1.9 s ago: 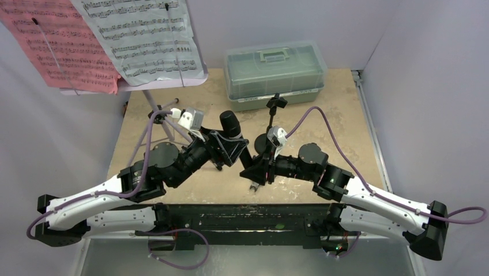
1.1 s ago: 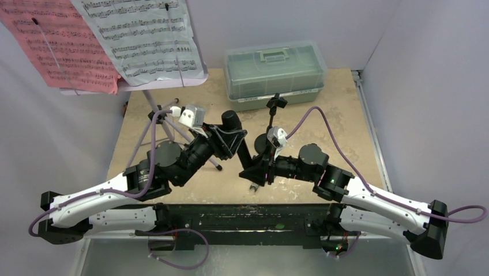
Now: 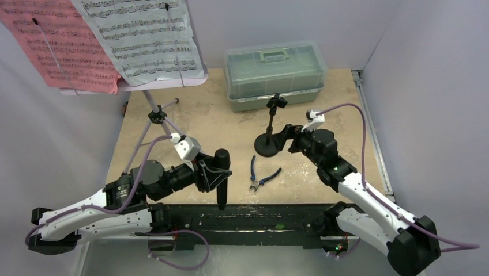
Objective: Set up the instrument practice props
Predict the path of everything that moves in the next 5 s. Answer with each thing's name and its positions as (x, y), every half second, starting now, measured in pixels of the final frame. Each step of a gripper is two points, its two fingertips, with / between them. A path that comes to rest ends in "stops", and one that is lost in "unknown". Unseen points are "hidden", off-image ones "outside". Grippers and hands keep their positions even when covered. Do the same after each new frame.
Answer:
black microphone: (222, 178) (213, 187) (214, 188) (215, 188) (215, 187) stops
black desktop microphone stand: (270, 128) (270, 128) (268, 128) (262, 128) (252, 131) (248, 133) stops
robot's left gripper: (226, 162)/(232, 170) (217, 171)/(222, 181) (220, 174)/(225, 184) (221, 174)/(226, 184) (220, 172)/(225, 182) (218, 170)/(224, 179) stops
robot's right gripper: (271, 136)/(289, 133) (265, 134)/(276, 132) (262, 129)/(272, 129) (254, 127)/(261, 129) (244, 132)/(251, 135) (241, 149)/(262, 150) (266, 136)/(283, 126) (264, 106)/(269, 81) (258, 110)/(258, 88) (255, 109)/(253, 91) (250, 116)/(249, 98)

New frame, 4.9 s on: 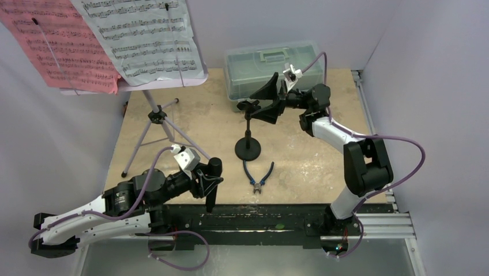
black microphone: (212, 184) (212, 184) (212, 184) (230, 146) (229, 103) (245, 100) (246, 99) (245, 101) (243, 104) (245, 106) (245, 109)
black desktop microphone stand: (248, 133) (248, 133) (248, 133) (248, 135) (248, 136) (248, 136) (248, 137) (249, 138) (250, 139) (250, 142) (249, 147)
robot's left gripper: (217, 169)/(223, 177) (217, 169)/(223, 177) (216, 169)/(223, 177) (237, 135)/(245, 147) (239, 84)/(250, 98) (255, 87)/(265, 98) (252, 85)/(261, 95) (254, 88)/(264, 97) (247, 89)/(258, 96) (252, 91)/(264, 97) (249, 93)/(261, 99)
robot's right gripper: (251, 115)/(250, 97) (249, 116)/(248, 99) (248, 110)/(248, 107) (248, 115)/(249, 108) (249, 116)/(250, 109) (249, 116)/(250, 109) (249, 118)/(250, 110) (250, 119)/(250, 111) (250, 120)/(250, 112) (250, 122)/(250, 115) (249, 127)/(248, 119)

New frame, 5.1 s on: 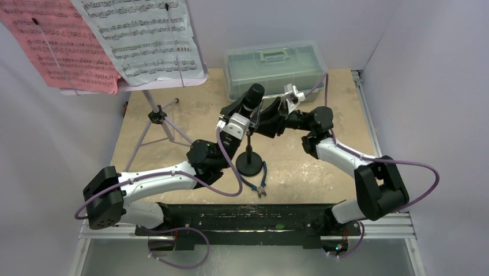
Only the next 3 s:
black microphone: (245, 109) (245, 110) (245, 110) (248, 115) (253, 119) stops
robot's left gripper: (251, 93)/(263, 99) (251, 93)/(263, 99) (252, 94)/(264, 100) (248, 96)/(267, 107) (240, 100)/(263, 116) (206, 99)/(228, 116) (139, 90)/(155, 112)
robot's right gripper: (249, 127)/(249, 120) (250, 127)/(250, 120) (249, 128)/(253, 111) (255, 122)/(265, 107) (265, 128)/(279, 114) (303, 105)/(327, 100) (394, 90)/(426, 97)

